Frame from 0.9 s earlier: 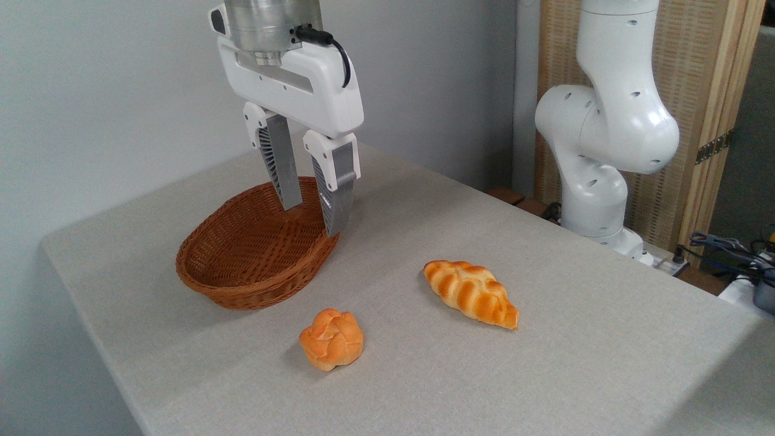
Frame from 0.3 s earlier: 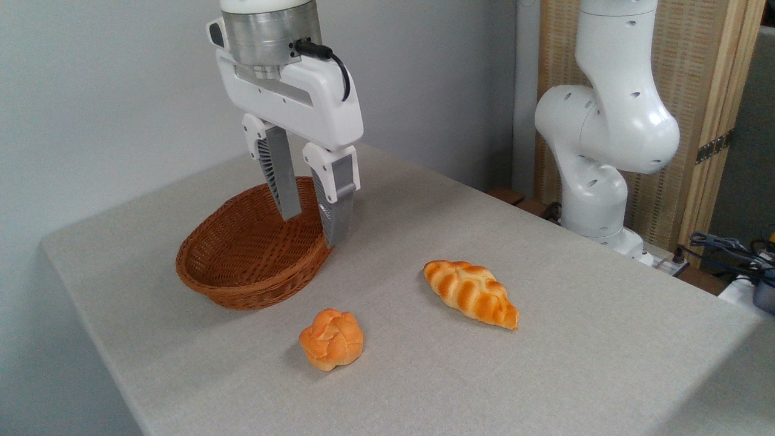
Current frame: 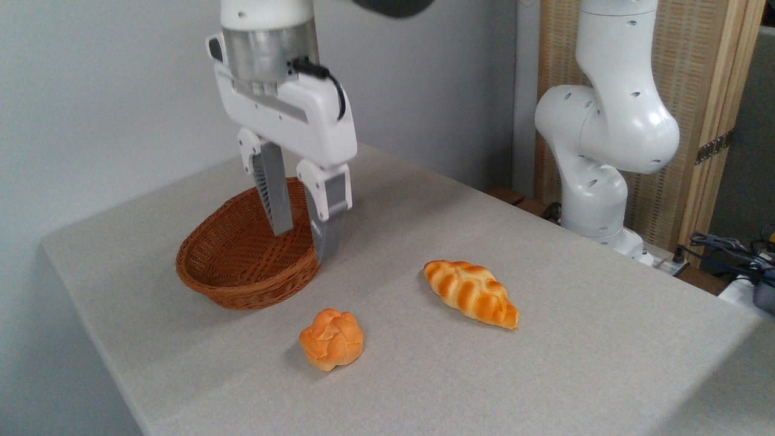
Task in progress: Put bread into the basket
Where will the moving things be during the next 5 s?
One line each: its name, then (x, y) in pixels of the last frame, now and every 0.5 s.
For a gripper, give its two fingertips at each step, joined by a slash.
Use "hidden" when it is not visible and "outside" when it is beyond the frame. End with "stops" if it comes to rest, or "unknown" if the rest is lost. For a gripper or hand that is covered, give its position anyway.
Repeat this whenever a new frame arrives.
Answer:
round knotted bread roll: (332, 339) (332, 339) (332, 339) (332, 339) (332, 340) (313, 320) (267, 267) (238, 240) (237, 248) stops
white gripper with gray fingers: (283, 231)/(325, 262) (294, 280)/(335, 311) (323, 308)/(360, 339) (323, 315)/(356, 346) (325, 322)/(351, 347) (310, 303)/(329, 321) (264, 250)/(283, 268) (235, 217)/(258, 238) (233, 214)/(266, 242) (258, 199)/(297, 228) (278, 193)/(320, 222)

